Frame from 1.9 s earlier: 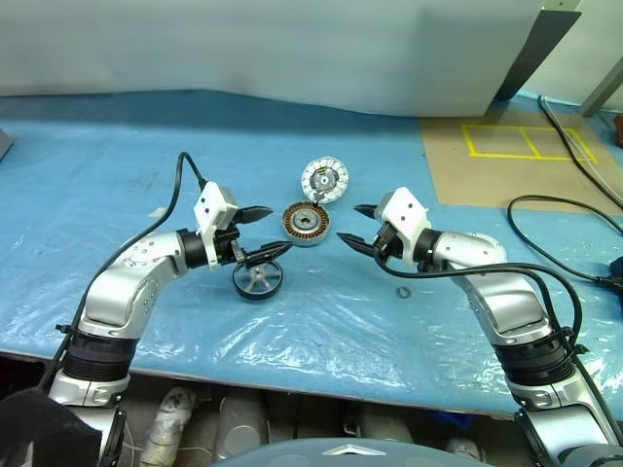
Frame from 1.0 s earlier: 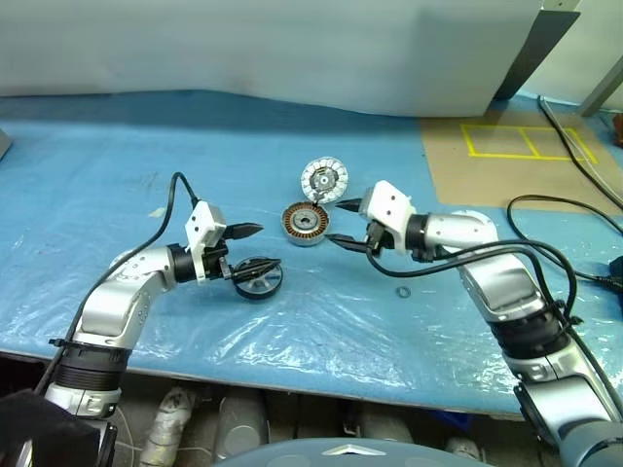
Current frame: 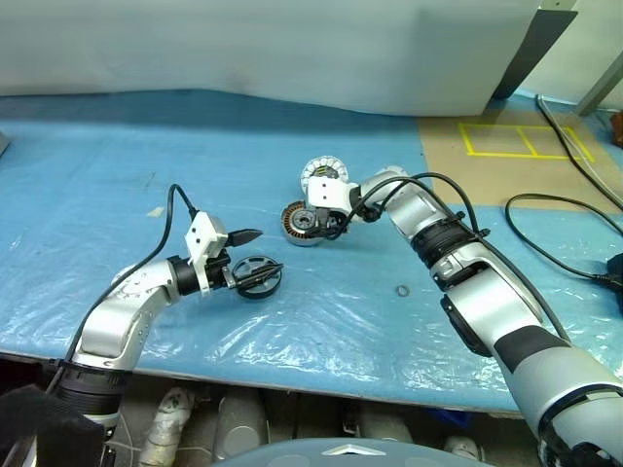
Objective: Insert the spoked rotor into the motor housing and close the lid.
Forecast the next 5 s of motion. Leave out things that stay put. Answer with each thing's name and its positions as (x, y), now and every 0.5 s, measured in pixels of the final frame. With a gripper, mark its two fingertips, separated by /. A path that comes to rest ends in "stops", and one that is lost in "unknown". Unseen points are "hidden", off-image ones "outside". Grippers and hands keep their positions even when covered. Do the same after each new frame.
motor housing with copper coils: (306, 224) (304, 226) (303, 228) (306, 235) (315, 252) (325, 270) (328, 275) (330, 276) stops
round gray motor lid: (324, 180) (324, 181) (322, 182) (321, 187) (323, 200) (328, 215) (327, 220) stops
small metal washer: (403, 292) (401, 291) (400, 290) (400, 290) (400, 290) (400, 290) (400, 290) (401, 291) (403, 292) (404, 293) (392, 282)
left gripper: (264, 233)/(284, 265) (266, 233)/(287, 265) (269, 234)/(290, 266) (272, 235)/(293, 267) (274, 235)/(297, 267) (274, 241)/(295, 274) (273, 245)/(292, 278) (278, 243)/(296, 277) (286, 236)/(304, 271) (289, 239)/(306, 272) (293, 241)/(308, 278)
right gripper: (303, 206)/(305, 233) (298, 208)/(301, 237) (297, 214)/(299, 244) (304, 228)/(307, 258) (314, 247)/(323, 275) (326, 266)/(338, 293) (335, 253)/(353, 296) (366, 241)/(367, 288) (401, 268)/(383, 301) (411, 284)/(394, 300) (395, 277)/(386, 285)

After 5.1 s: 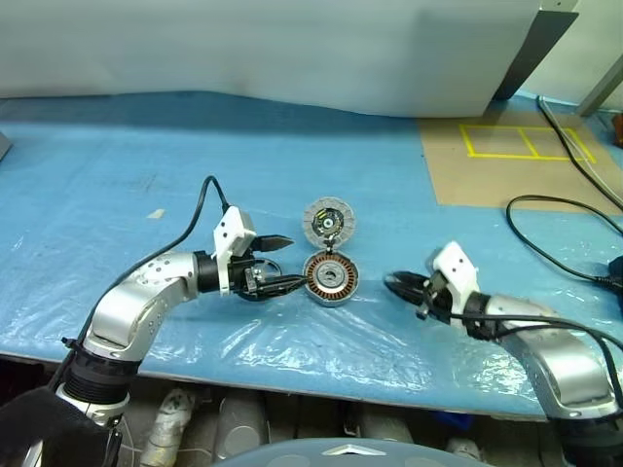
small metal washer: (389, 279) (334, 256) (330, 273) stops
left gripper: (294, 241)/(309, 279) (293, 258)/(307, 303) (288, 267)/(302, 313) (283, 266)/(297, 312) (279, 270)/(294, 316) (278, 274)/(293, 317) (277, 275)/(291, 318) (276, 276)/(290, 318) (275, 276)/(289, 318) (275, 274)/(290, 316) (269, 261)/(283, 302)
right gripper: (391, 274)/(384, 282) (334, 249)/(331, 263) (331, 267)/(330, 279) (330, 265)/(329, 277) (331, 262)/(326, 282) (329, 248)/(327, 260) (327, 264)/(326, 270) (325, 261)/(324, 266) (321, 243)/(320, 249) (322, 255)/(321, 261) (322, 254)/(321, 259)

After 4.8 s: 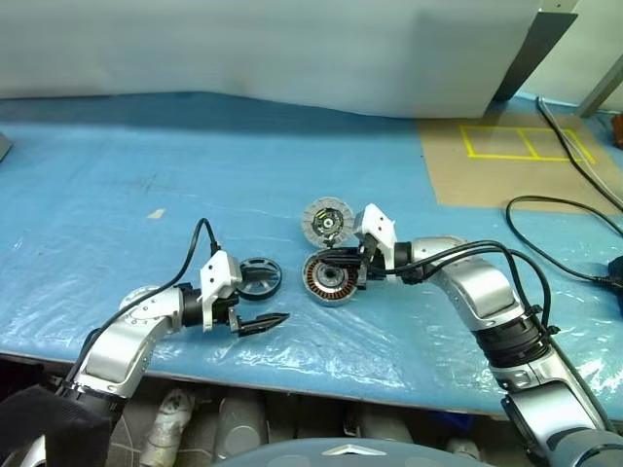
spoked rotor: (257, 278) (257, 278) (257, 278) (257, 278) (258, 278) (256, 282) (254, 272) (260, 269) (266, 276) (268, 279) (271, 280)
left gripper: (275, 273)/(290, 315) (259, 242)/(273, 282) (242, 218)/(251, 258) (255, 240)/(253, 280) (263, 257)/(258, 295) (262, 267)/(260, 305) (261, 270)/(258, 303) (261, 268)/(259, 302) (261, 270)/(261, 296) (262, 276)/(261, 290) (264, 279)/(262, 288)
right gripper: (318, 253)/(317, 259) (326, 255)/(325, 260) (335, 258)/(334, 264) (338, 261)/(337, 266) (339, 262)/(338, 267) stops

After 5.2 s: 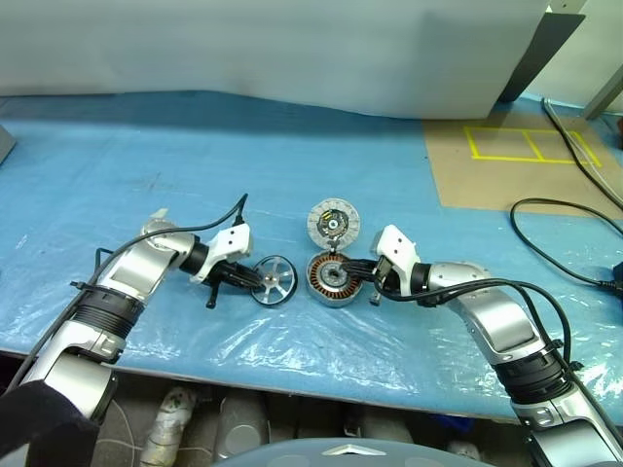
spoked rotor: (273, 281) (278, 277) (300, 266) (323, 266) (328, 270) (331, 274) (337, 264) (338, 271) (340, 278) stops
left gripper: (265, 279)/(263, 287) (271, 278)/(269, 286) (293, 270)/(291, 277) (315, 270)/(313, 278) (318, 274)/(316, 282) (321, 278)/(319, 285) (326, 266)/(324, 273) (324, 268)/(321, 282) (322, 270)/(318, 290) (320, 229)/(326, 250) (293, 197)/(304, 206)
right gripper: (342, 264)/(341, 269) (351, 256)/(350, 261) (370, 247)/(368, 251) (380, 250)/(378, 255) (378, 253)/(376, 257) (379, 258)/(377, 262) (377, 260)/(375, 264) (378, 260)/(376, 264) (379, 261)/(378, 265) (336, 256)/(334, 261) (342, 267)/(341, 271)

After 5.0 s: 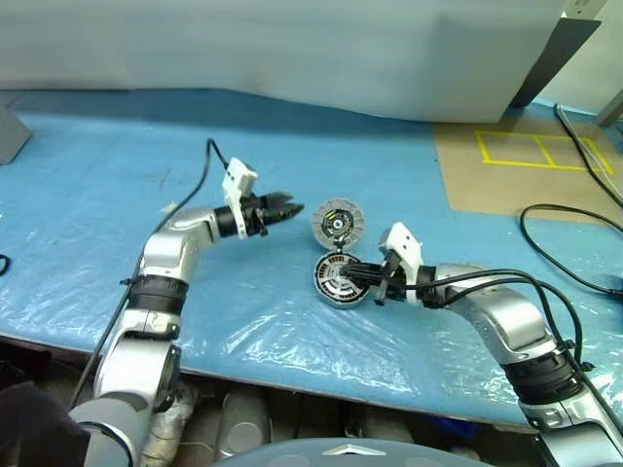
motor housing with copper coils: (342, 280) (342, 280) (345, 281) (345, 281) (344, 281) (341, 281) (338, 279) (332, 273) (330, 267) (324, 266) (317, 261)
round gray motor lid: (338, 224) (338, 224) (350, 238) (356, 276) (353, 276) (349, 275) (346, 274) (336, 268) (330, 262) (324, 261) (317, 257)
left gripper: (293, 197)/(304, 206) (311, 199)/(308, 207) (350, 227)/(348, 235) (362, 263)/(361, 270) (351, 262)/(349, 268) (312, 266)/(311, 271) (297, 269)/(296, 273) (300, 275)/(299, 280) (305, 270)/(304, 273) stops
right gripper: (342, 267)/(341, 271) (366, 262)/(364, 267) (385, 272)/(383, 277) (413, 262)/(411, 266) (386, 250)/(381, 261) (358, 253)/(345, 285) (345, 250)/(334, 287) (336, 247)/(325, 277) (331, 242)/(317, 269) (325, 241)/(309, 267) (319, 236)/(303, 263)

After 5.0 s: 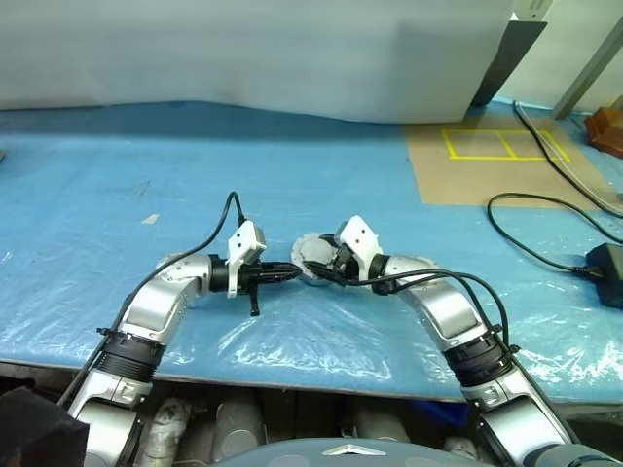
motor housing with copper coils: (317, 261) (314, 258) (316, 262) (322, 263) (330, 265) (334, 265) stops
round gray motor lid: (317, 257) (314, 255) (316, 258) (322, 259) (330, 261) (335, 260) stops
left gripper: (302, 269)/(301, 272) (303, 261)/(302, 266) (302, 242)/(301, 246) (305, 252)/(304, 256) (313, 255)/(312, 259) (313, 255)/(312, 259) (308, 258)/(307, 262) (304, 261)/(303, 266) (301, 242)/(300, 246) stops
right gripper: (319, 236)/(303, 263) (317, 234)/(300, 259) (319, 238)/(301, 263) (327, 237)/(306, 266) (336, 236)/(315, 270) (342, 228)/(320, 260) (347, 216)/(323, 242) (352, 203)/(326, 224) (368, 228)/(348, 243) (339, 231)/(321, 264) (339, 236)/(325, 266)

